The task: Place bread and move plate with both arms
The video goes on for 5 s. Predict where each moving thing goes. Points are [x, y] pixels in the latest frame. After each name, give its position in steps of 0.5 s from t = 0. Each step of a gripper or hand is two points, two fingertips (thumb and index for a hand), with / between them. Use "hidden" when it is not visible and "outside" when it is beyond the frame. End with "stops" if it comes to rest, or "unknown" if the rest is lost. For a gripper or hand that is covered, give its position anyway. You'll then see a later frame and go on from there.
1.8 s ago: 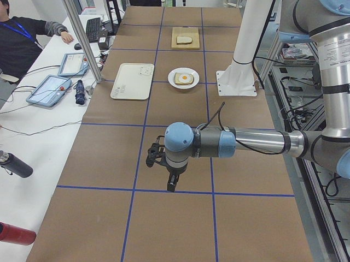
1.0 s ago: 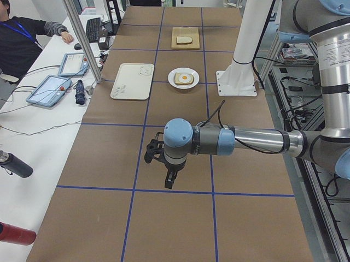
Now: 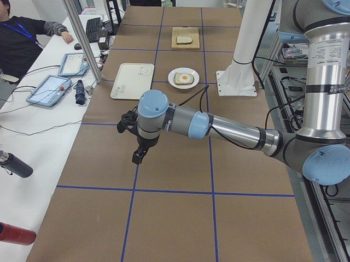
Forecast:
robot's right gripper: [172, 1]/outside [173, 8]/[172, 6] [176, 22]/[177, 19] [178, 31]/[178, 29] [179, 36]/[180, 34] [181, 38]/[181, 35] [181, 38]/[181, 37] [181, 37]/[181, 37] [181, 33]/[181, 33] [179, 26]/[179, 26] [172, 30]/[172, 31]

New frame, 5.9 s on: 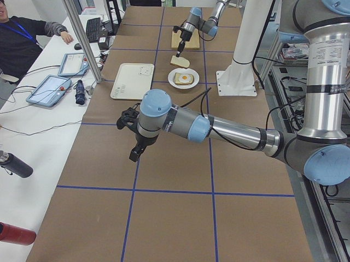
plain bread slice: [180, 62] [184, 71] [186, 75] [185, 76] stops
person's hand: [65, 41]/[68, 43] [65, 41]/[68, 43] [65, 41]/[68, 43] [65, 41]/[68, 43] [65, 41]/[68, 43] [62, 41]/[66, 42] [59, 40]/[63, 41] [53, 34]/[56, 34] [39, 13]/[39, 11] [31, 6]/[29, 2] [27, 8]/[25, 4]
robot's left gripper: [136, 159]/[148, 143] [136, 159]/[148, 143] [136, 160]/[148, 143] [138, 160]/[149, 144] [138, 158]/[150, 141] [137, 131]/[148, 116] [150, 104]/[156, 89] [165, 94]/[167, 79] [180, 94]/[181, 80] [187, 90]/[187, 78] [187, 89]/[187, 82]
robot's right gripper: [177, 57]/[177, 57] [182, 67]/[182, 67] [182, 70]/[182, 70] [177, 68]/[177, 67] [163, 51]/[165, 50] [153, 28]/[155, 25] [162, 13]/[161, 8] [178, 5]/outside [184, 2]/outside stops

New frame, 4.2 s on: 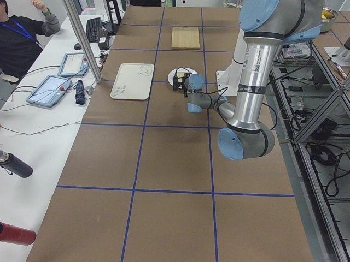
plain bread slice: [184, 77] [184, 77] [184, 77] [184, 77] [184, 77] [184, 76] [181, 73] [175, 69] [170, 64] [155, 64] [141, 68]
white round plate: [183, 78] [183, 78] [183, 78] [183, 78] [183, 77] [184, 77] [180, 73] [175, 69] [170, 65] [155, 65] [140, 70]
bread slice with fried egg: [184, 79] [184, 79] [184, 79] [184, 78] [184, 78] [184, 78] [180, 75] [175, 70] [170, 66] [154, 66] [140, 70]
person's hand: [33, 4]/[31, 1] [29, 7]/[27, 3] [25, 9]/[23, 5] [22, 11]/[21, 7] [21, 11]/[19, 8] [20, 12]/[17, 8] [19, 12]/[17, 9] stops
robot's left gripper: [184, 93]/[184, 80] [187, 88]/[187, 79] [186, 90]/[186, 83] [185, 91]/[185, 85] [185, 90]/[185, 84] [185, 88]/[185, 84] [186, 84]/[186, 84] [187, 78]/[187, 77] [179, 72]/[179, 71] [162, 71]/[162, 70] [146, 75]/[145, 74]

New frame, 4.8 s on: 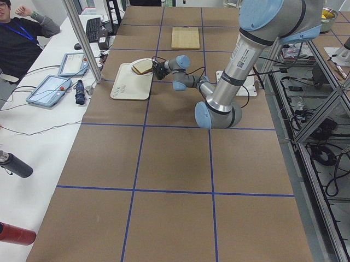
plain bread slice: [143, 66] [138, 71] [135, 74] stops
white round plate: [143, 68] [138, 72] [134, 76] stops
bread slice with fried egg: [142, 68] [137, 73] [134, 76] stops
person's hand: [18, 14]/[15, 11] [18, 14]/[15, 11] [18, 14]/[15, 10] [16, 13]/[12, 8] [16, 12]/[11, 6] [16, 10]/[12, 4] [17, 8]/[12, 3] [17, 6]/[13, 1] [17, 4]/[13, 1] [16, 7]/[12, 3] [15, 9]/[11, 5]
robot's left gripper: [151, 73]/[151, 72] [143, 77]/[143, 77] [143, 80]/[143, 79] [146, 82]/[141, 72] [154, 78]/[149, 67] [162, 83]/[161, 71] [164, 102]/[169, 93] [149, 127]/[159, 120] [140, 149]/[152, 139] [142, 180]/[154, 165] [158, 188]/[165, 169]

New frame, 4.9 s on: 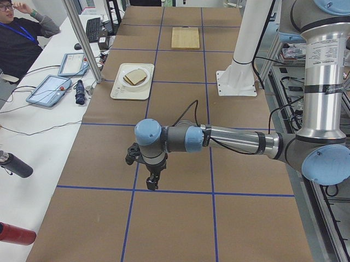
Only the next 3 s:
robot's left gripper: [156, 187]/[163, 169] [163, 191]/[169, 171] [162, 190]/[168, 171] [162, 190]/[169, 170] [166, 190]/[172, 170] [171, 189]/[177, 170] [176, 189]/[182, 169]

